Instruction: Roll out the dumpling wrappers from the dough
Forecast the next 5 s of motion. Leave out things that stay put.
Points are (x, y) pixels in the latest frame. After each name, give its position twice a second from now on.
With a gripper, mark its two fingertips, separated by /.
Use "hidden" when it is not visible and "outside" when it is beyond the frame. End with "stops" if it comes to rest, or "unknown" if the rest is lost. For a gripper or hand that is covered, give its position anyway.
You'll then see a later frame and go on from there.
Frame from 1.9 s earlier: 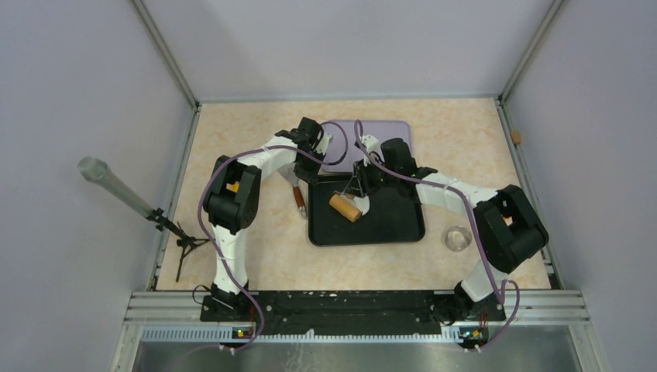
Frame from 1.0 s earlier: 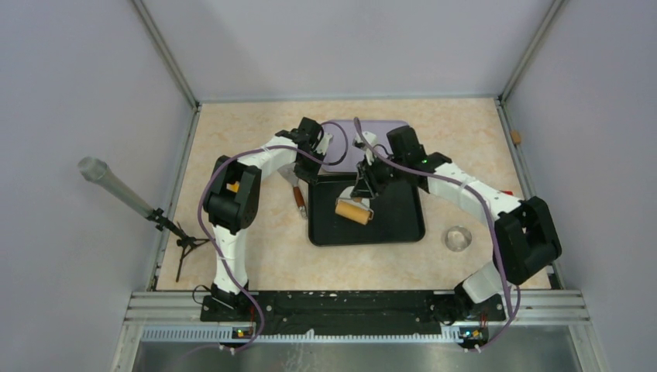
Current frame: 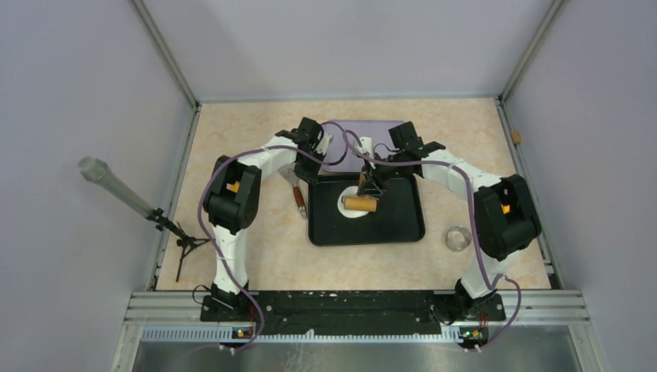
wooden dough roller: (361, 195) (363, 213) (364, 193) (357, 187) (348, 192) (343, 196) (348, 199) (371, 199) (371, 196) (373, 198) (374, 200)
black tray: (366, 209) (366, 209) (366, 209) (366, 209) (366, 209) (366, 209) (367, 209) (370, 214) (376, 232) stops
white dough: (353, 202) (353, 202) (353, 203) (353, 203) (354, 203) (354, 203) (355, 204) (358, 207) (366, 224) stops
robot's left gripper: (312, 183)/(313, 184) (312, 183)/(314, 184) (312, 183)/(314, 184) (312, 183)/(314, 184) (312, 183)/(314, 184) (312, 183)/(314, 184) (312, 183)/(314, 184) (320, 185)/(321, 186) (332, 193)/(333, 194) stops
robot's right gripper: (358, 194)/(358, 189) (360, 215)/(360, 210) (361, 192)/(363, 187) (351, 176)/(353, 171) (343, 190)/(345, 185) (336, 196)/(338, 191) (337, 208)/(338, 202) (367, 196)/(367, 189) (368, 197)/(367, 191) (373, 201)/(371, 195) (376, 207)/(373, 201)

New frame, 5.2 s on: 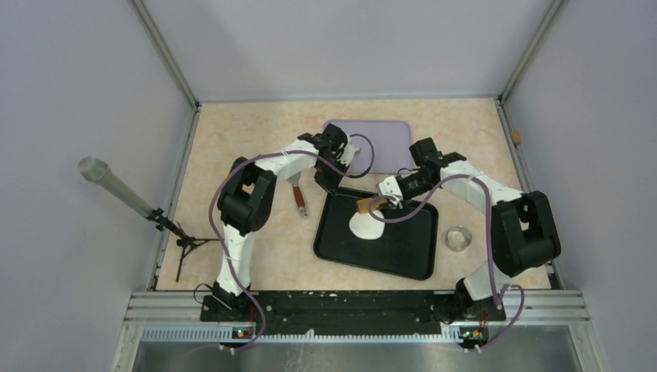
wooden dough roller: (375, 201) (376, 203) (378, 206) (380, 208) (381, 211) (383, 213) (385, 216) (386, 219) (387, 222) (388, 224) (389, 228)
robot's right gripper: (377, 208)/(374, 202) (380, 212)/(377, 205) (382, 215)/(379, 209) (384, 218)/(380, 212) (385, 221)/(382, 215) (387, 224)/(384, 218) (389, 228)/(385, 222) (391, 231)/(387, 225) (392, 233)/(388, 227) stops

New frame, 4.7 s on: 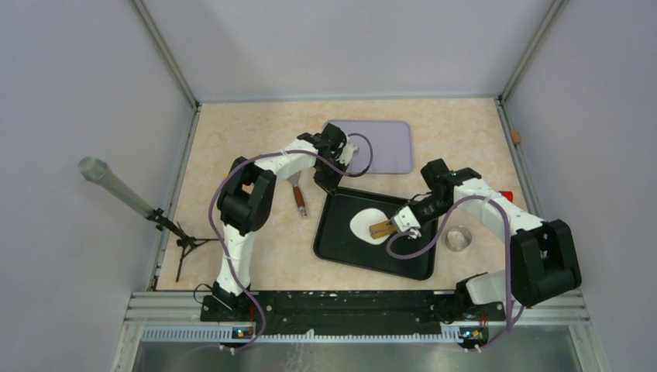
wooden dough roller: (388, 225) (391, 232) (405, 248) (391, 236) (377, 224) (367, 216) (366, 218) (365, 222) (365, 226) (372, 217) (378, 189)
robot's right gripper: (393, 236)/(389, 230) (396, 242)/(392, 236) (400, 243)/(397, 236) (370, 204)/(371, 197) (365, 213)/(365, 206) (362, 221)/(362, 214) (362, 223)/(361, 217) (361, 226)/(360, 219) (362, 235)/(360, 229) (367, 211)/(368, 205) (370, 183)/(374, 180)

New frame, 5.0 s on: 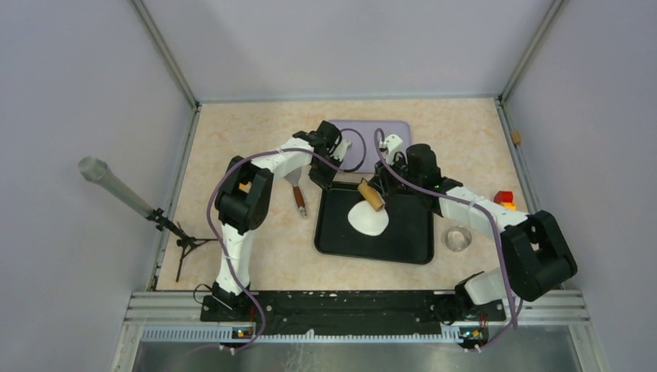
wooden dough roller: (378, 189) (374, 191) (368, 190) (361, 193) (359, 201) (375, 196) (363, 204) (358, 211) (358, 213) (366, 205) (365, 202)
black tray: (375, 222) (375, 222) (375, 222) (375, 222) (375, 222) (375, 222) (375, 222) (375, 222) (373, 219) (370, 209) (369, 205)
white dough: (368, 218) (368, 218) (368, 218) (368, 218) (368, 218) (368, 218) (368, 218) (368, 218) (366, 215) (360, 205) (358, 201)
robot's left gripper: (325, 189)/(327, 189) (325, 189)/(327, 189) (325, 189)/(327, 189) (325, 189)/(327, 189) (325, 189)/(326, 189) (325, 189)/(326, 189) (325, 189)/(327, 189) (325, 189)/(326, 189) (325, 188)/(326, 189) (311, 185)/(313, 185) (311, 184)/(312, 184)
robot's right gripper: (370, 182)/(374, 178) (369, 184)/(374, 181) (360, 183)/(365, 180) (356, 188)/(360, 185) (354, 195)/(358, 192) (369, 192)/(373, 188) (359, 204)/(361, 199) (354, 215)/(355, 209) (351, 227)/(351, 221) (368, 208)/(370, 202) (360, 192)/(363, 187)

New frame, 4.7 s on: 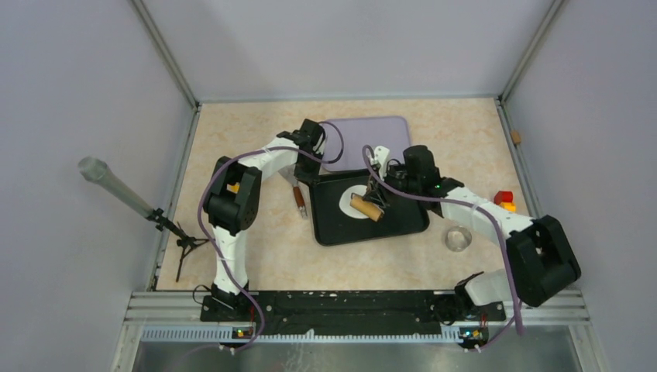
wooden dough roller: (369, 200) (363, 203) (357, 205) (360, 198) (364, 185) (360, 184) (354, 186) (344, 197) (351, 211) (359, 199) (357, 195)
robot's right gripper: (364, 196)/(366, 191) (359, 194)/(362, 189) (353, 202)/(355, 197) (353, 185)/(357, 181) (357, 180)/(362, 176) (353, 181)/(358, 177) (350, 183)/(356, 180) (336, 199)/(340, 195) (347, 211)/(351, 206) (352, 191)/(356, 187) (351, 192)/(355, 187)

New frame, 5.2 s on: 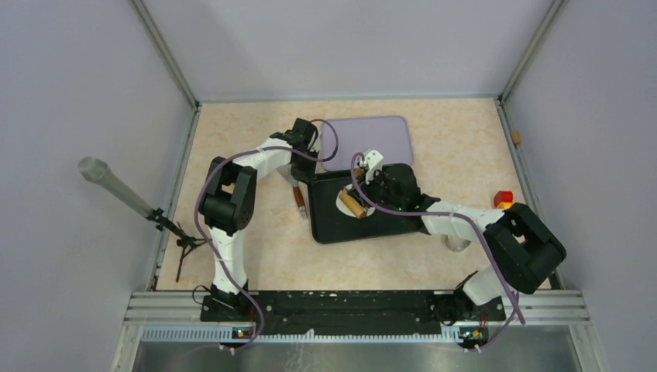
wooden dough roller: (356, 194) (356, 193) (355, 191) (365, 186) (369, 182) (363, 186) (353, 194) (349, 198) (358, 194) stops
robot's left gripper: (310, 183)/(311, 183) (309, 181)/(311, 182) (309, 181)/(310, 181) (312, 184)/(313, 184) (315, 176)/(316, 177) (315, 179)/(316, 179) (315, 179)/(316, 179) (314, 179)/(322, 181) (318, 150)/(338, 158) (345, 178)/(351, 190) (351, 198)/(351, 198)
robot's right gripper: (350, 191)/(355, 187) (352, 187)/(356, 184) (351, 185)/(357, 182) (361, 180)/(366, 178) (367, 175)/(372, 173) (357, 180)/(362, 177) (349, 186)/(353, 182) (343, 204)/(346, 200) (362, 197)/(365, 193) (360, 183)/(361, 180) (359, 186)/(360, 184)

